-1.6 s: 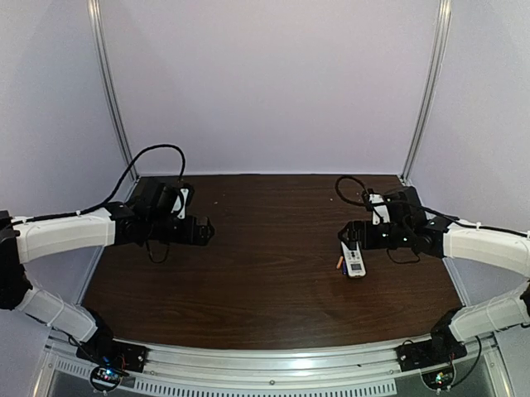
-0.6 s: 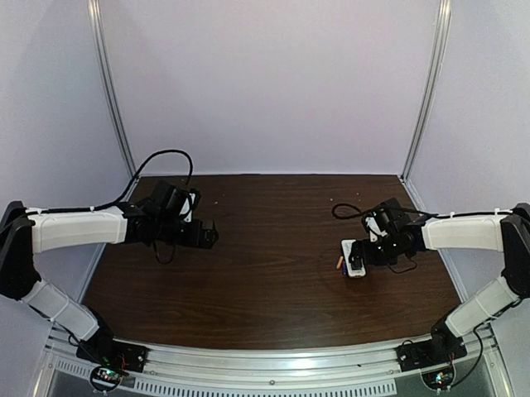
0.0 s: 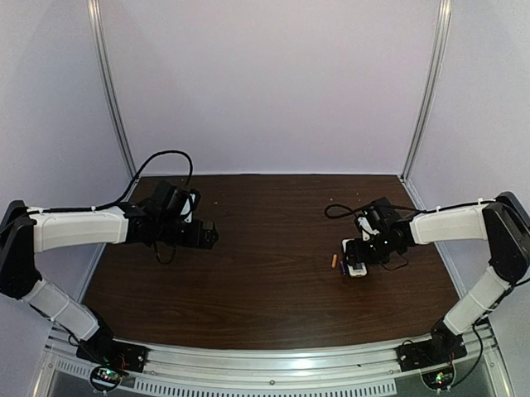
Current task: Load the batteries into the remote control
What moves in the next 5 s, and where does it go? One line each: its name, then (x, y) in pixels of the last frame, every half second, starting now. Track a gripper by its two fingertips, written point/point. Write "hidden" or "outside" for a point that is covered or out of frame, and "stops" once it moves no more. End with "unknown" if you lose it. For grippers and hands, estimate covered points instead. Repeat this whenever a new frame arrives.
white remote control: (354, 258) (359, 257) (358, 242) (339, 223) (318, 237) (303, 262) (292, 273) (290, 271) (286, 262) (278, 243) (261, 203)
robot's left gripper: (189, 235)/(217, 237) (188, 236)/(217, 239) (191, 231)/(219, 234) (185, 192)/(209, 209) (243, 233)/(252, 270) (273, 241)/(272, 273) (279, 259)/(275, 283) (278, 266)/(276, 277) (274, 268)/(273, 278) (256, 237)/(258, 247) (253, 216)/(253, 225)
robot's right gripper: (345, 259)/(366, 258) (352, 258)/(370, 257) (355, 258)/(370, 256) (333, 214)/(345, 213) (317, 239)/(326, 237) (299, 270)/(308, 267) (286, 281)/(294, 278) (286, 282)/(295, 278) (278, 240)/(292, 234) (302, 167)/(318, 160) (295, 185)/(302, 172)

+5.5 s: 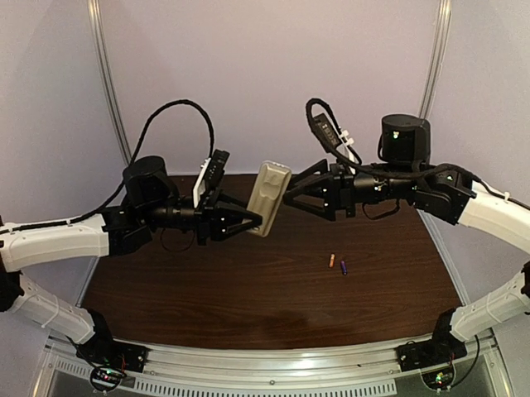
white remote control: (268, 198) (271, 199) (273, 200) (274, 206) (273, 233) (262, 253) (257, 260) stops
gray battery cover: (264, 210) (267, 211) (269, 212) (271, 217) (270, 244) (259, 263) (255, 270) (253, 272) hidden hidden hidden
robot's left gripper: (262, 213)/(261, 219) (266, 213)/(264, 218) (268, 216)/(267, 221) (268, 213)/(265, 226) (213, 178)/(222, 213) (239, 246)/(242, 278) (243, 264)/(242, 284) (248, 267)/(247, 283) (250, 269)/(249, 284) (244, 264)/(244, 276) (248, 265)/(248, 277)
robot's right gripper: (284, 199)/(286, 185) (271, 193)/(275, 187) (268, 192)/(271, 187) (269, 195)/(271, 192) (270, 218)/(273, 217) (258, 244)/(262, 245) (253, 248)/(256, 250) (252, 251)/(255, 253) (251, 253)/(254, 256) (249, 251)/(252, 254) (247, 251)/(250, 254)

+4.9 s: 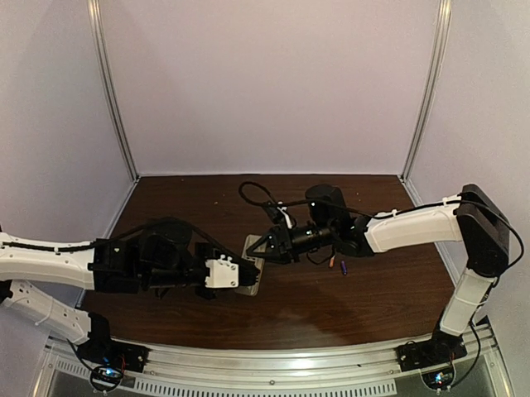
white remote control: (252, 265) (266, 255) (305, 233) (358, 219) (370, 221) (372, 224) (372, 227) (371, 229) (359, 242) (334, 254) (320, 256)
orange battery: (332, 261) (332, 261) (332, 261) (332, 261) (332, 261) (332, 261) hidden hidden (286, 261) (285, 251) (299, 257)
robot's left gripper: (247, 262)/(247, 274) (239, 249)/(243, 274) (241, 216)/(254, 238) (293, 238)/(305, 248) (318, 248)/(328, 255) (323, 253)/(333, 259) (326, 259)/(335, 265) (322, 259)/(323, 260) (283, 265)/(284, 267) (280, 255)/(281, 256) (293, 261)/(295, 262)
robot's right gripper: (248, 253)/(251, 256) (261, 243)/(264, 246) (307, 217)/(309, 220) (362, 210)/(365, 214) (373, 211)/(376, 214) (374, 214)/(377, 217) (374, 216)/(377, 219) (373, 217)/(376, 220) (362, 231)/(364, 235) (335, 242)/(338, 246) (322, 245)/(324, 248)

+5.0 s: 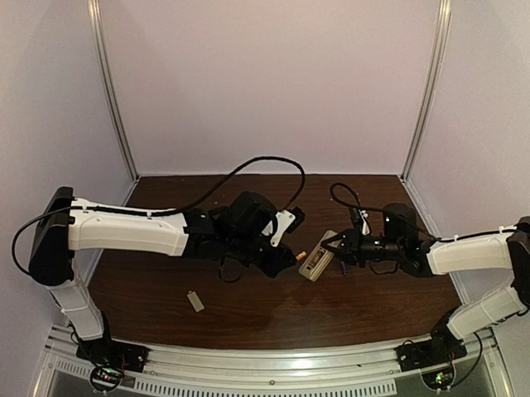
white remote control: (320, 256) (315, 261) (312, 263) (312, 262) (311, 264) (309, 265) (301, 267) (292, 276) (284, 283) (281, 286) (281, 288)
orange battery: (299, 257) (301, 265) (304, 266) (304, 266) (303, 267) (302, 268) (300, 266) hidden hidden hidden (277, 296)
robot's left gripper: (293, 261)/(295, 262) (296, 269)/(297, 270) (301, 269)/(303, 270) (299, 269)/(301, 270) (297, 270)/(302, 271) (287, 270)/(301, 276) (270, 247)/(285, 265) (274, 278)/(274, 295) (276, 291)/(274, 302) (276, 294)/(274, 306) (276, 296)/(274, 307)
robot's right gripper: (322, 245)/(324, 248) (317, 250)/(320, 254) (313, 252)/(316, 256) (313, 250)/(316, 255) (311, 254)/(314, 258) (310, 255)/(313, 259) (302, 252)/(305, 256) (289, 259)/(293, 263) (280, 272)/(283, 275) (277, 275)/(280, 278) (276, 277)/(279, 280)

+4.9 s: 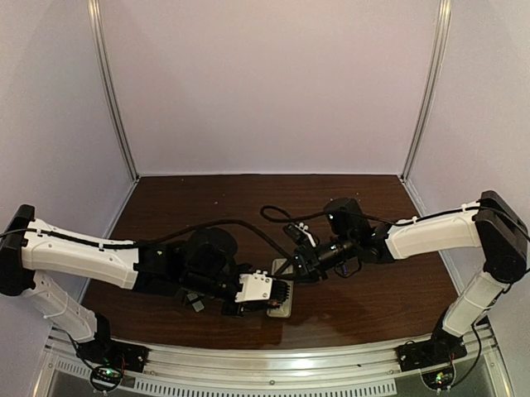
white remote control: (281, 288) (280, 288) (280, 289) (279, 288) (276, 286) (273, 284) (270, 284) (273, 288) (278, 281) stops
robot's left gripper: (276, 296)/(274, 307) (276, 298)/(276, 304) (279, 298)/(278, 303) (280, 300)/(279, 302) (280, 299)/(279, 302) (276, 295)/(276, 296) (272, 294)/(272, 297) (267, 272)/(265, 290) (244, 253)/(255, 282) (257, 274)/(266, 300) (268, 278)/(275, 299)
robot's right gripper: (276, 277)/(279, 280) (275, 279)/(278, 282) (275, 278)/(278, 281) (274, 276)/(277, 279) (272, 276)/(274, 278) (269, 271)/(271, 274) (267, 272)/(268, 275) (268, 276)/(270, 278) (275, 267)/(277, 270) stops

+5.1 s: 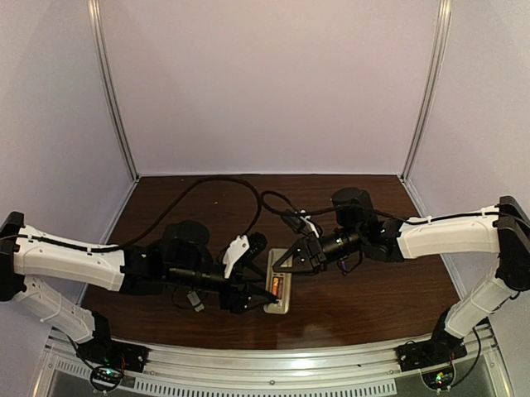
white remote control: (278, 281) (279, 278) (281, 280) (292, 267) (307, 253) (303, 252) (319, 234) (334, 223) (340, 224) (339, 231) (333, 241)
orange battery: (275, 288) (277, 285) (278, 288) (289, 273) (305, 261) (288, 269) (278, 282) (277, 288) (278, 291) hidden hidden
robot's left gripper: (268, 278)/(275, 298) (269, 279)/(274, 289) (269, 270)/(278, 285) (257, 260)/(271, 273) (246, 266)/(261, 274) (248, 268)/(263, 274) (253, 271)/(263, 277) (263, 293)/(278, 298) (277, 285)/(290, 287) (280, 289)/(283, 290) (270, 295)/(276, 299)
robot's right gripper: (274, 270)/(275, 272) (274, 267)/(276, 269) (277, 269)/(279, 270) (288, 258)/(292, 259) (299, 244)/(305, 241) (292, 246)/(298, 241) (306, 234)/(312, 230) (330, 221)/(337, 219) (336, 218)/(343, 216) (337, 218)/(343, 217) (328, 232)/(333, 233)

